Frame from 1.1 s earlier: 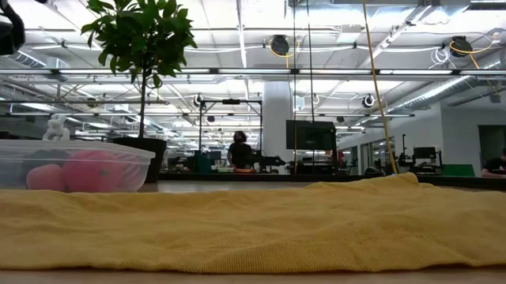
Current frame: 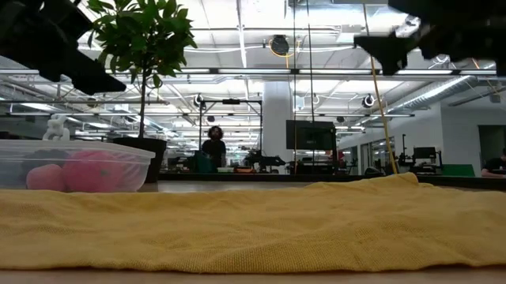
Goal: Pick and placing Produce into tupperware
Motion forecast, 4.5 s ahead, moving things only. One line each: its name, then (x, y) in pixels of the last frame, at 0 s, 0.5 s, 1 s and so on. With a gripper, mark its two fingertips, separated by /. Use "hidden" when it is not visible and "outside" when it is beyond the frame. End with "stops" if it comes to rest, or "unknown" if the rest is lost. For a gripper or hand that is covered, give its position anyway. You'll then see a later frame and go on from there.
robot's left gripper: (126, 87)/(104, 71) (117, 72)/(99, 56) (122, 70)/(97, 50) (125, 82)/(98, 66) (129, 81)/(105, 65) stops
robot's right gripper: outside/(352, 35) outside/(381, 31) (432, 2)/(391, 41) (429, 19)/(390, 53) stops

